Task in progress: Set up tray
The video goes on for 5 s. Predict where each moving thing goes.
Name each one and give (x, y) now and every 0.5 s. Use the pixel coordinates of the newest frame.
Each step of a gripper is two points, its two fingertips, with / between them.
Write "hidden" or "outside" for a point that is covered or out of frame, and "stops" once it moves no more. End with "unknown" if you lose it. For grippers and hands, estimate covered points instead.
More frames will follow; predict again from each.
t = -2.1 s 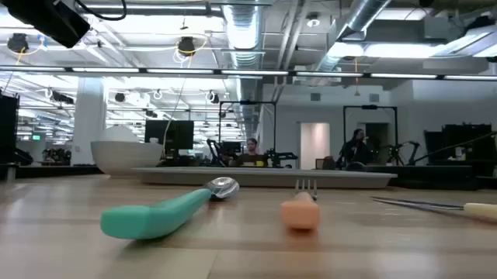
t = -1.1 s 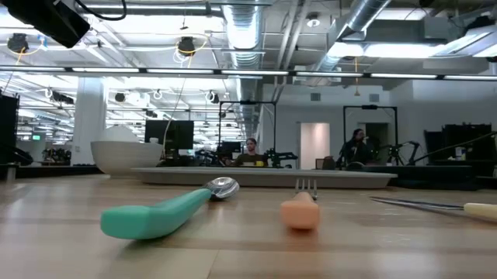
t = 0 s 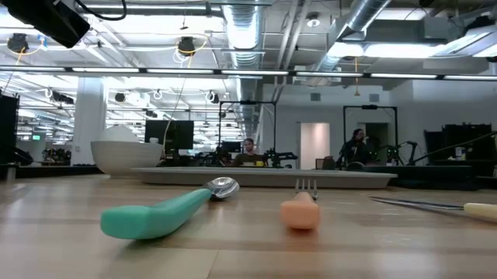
robot's left gripper: (77, 42)/(77, 42) (77, 41)/(77, 41) outside outside (134, 11)/(134, 11) (145, 4)/(145, 4) (142, 55)/(142, 55) (125, 76)/(128, 72) (117, 107)/(122, 104) (115, 123)/(120, 120) (113, 127)/(120, 124)
robot's right gripper: outside outside outside outside outside outside (282, 22)/(282, 22) (259, 38)/(259, 38) stops

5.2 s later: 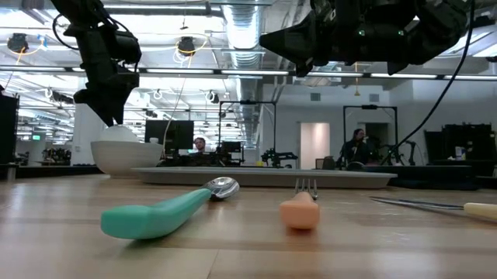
white cup: (119, 143) (119, 143) (119, 143) (121, 143) (122, 142) (121, 139) (139, 123) (167, 108) (190, 137) (189, 146) (192, 150)
robot's left gripper: (113, 127)/(120, 124) (115, 132)/(122, 129) (119, 134)/(126, 130) (121, 133)/(127, 128) (125, 131)/(127, 129) (126, 129)/(126, 129) (147, 107)/(147, 106) (172, 93)/(172, 93) (196, 122)/(197, 122) (197, 133)/(197, 133) (198, 136)/(198, 136)

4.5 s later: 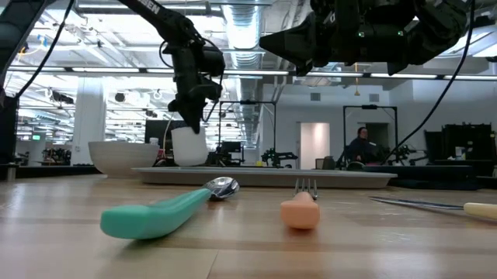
white cup: (189, 146) (192, 150) (194, 153) (195, 153) stops
robot's left gripper: (197, 133)/(197, 133) (198, 136)/(198, 136) (199, 140)/(199, 140) (200, 139)/(201, 139) (198, 140)/(200, 140) (198, 140)/(199, 140) (198, 140)/(200, 140) (199, 140)/(200, 139) (194, 139)/(195, 140) (194, 139)/(197, 140) (192, 114)/(198, 112)

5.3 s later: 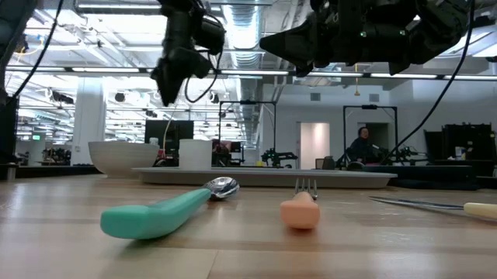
robot's left gripper: (162, 105)/(167, 103) (130, 119)/(134, 116) (125, 133)/(128, 133) (122, 138)/(124, 140) (121, 138)/(123, 140) (141, 129)/(145, 129) (192, 16)/(190, 0) (182, 43)/(178, 30) (182, 40)/(175, 25) (181, 36)/(174, 21) (180, 36)/(173, 20)
robot's right gripper: (260, 44)/(260, 44) (263, 37)/(263, 37) (262, 32)/(262, 32) (262, 30)/(262, 30) (262, 29)/(262, 29) (261, 27)/(261, 27) (278, 116)/(278, 116) (352, 124)/(352, 124) (390, 140)/(391, 141) (398, 164)/(398, 163) (393, 165)/(394, 164)

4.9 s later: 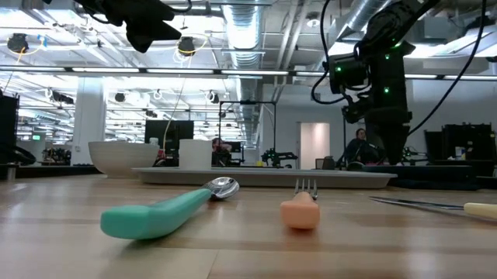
dark plate: (419, 172) (419, 172) (419, 172) (419, 172) (419, 171) (412, 161) (370, 139) (299, 136) (238, 137) (238, 160) (231, 159)
robot's left gripper: (180, 36)/(173, 20) (180, 36)/(173, 20) (180, 36)/(173, 20) (180, 36)/(173, 19) (180, 36)/(173, 20) (180, 36)/(173, 20) (180, 36)/(173, 20) (181, 39)/(176, 24) (173, 52)/(168, 38) stops
robot's right gripper: (393, 165)/(394, 164) (393, 166)/(394, 164) (411, 176)/(411, 174) (410, 177)/(410, 175) (412, 176)/(412, 176) (409, 156)/(409, 156) (365, 123)/(365, 123) (283, 116)/(283, 116) (236, 132)/(236, 132) (236, 158)/(236, 158) (227, 157)/(227, 157)

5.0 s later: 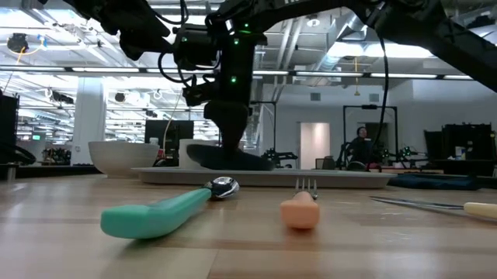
dark plate: (231, 159) (227, 162) (226, 164) (226, 166) stops
robot's left gripper: (174, 51)/(169, 37) (174, 51)/(169, 37) (174, 51)/(169, 37) (175, 52)/(170, 39) (173, 68)/(169, 56) (134, 93)/(139, 91) (118, 115)/(125, 112) (127, 128)/(129, 128) (126, 142)/(127, 143) (128, 144)/(129, 147) (124, 150)/(125, 154)
robot's right gripper: (227, 157)/(227, 157) (225, 157)/(225, 156) (230, 155)/(230, 153) (261, 99)/(261, 99) (273, 40)/(274, 42) (295, 71)/(296, 74) (270, 47)/(271, 50) (267, 57)/(267, 60) (267, 62)/(268, 65) stops

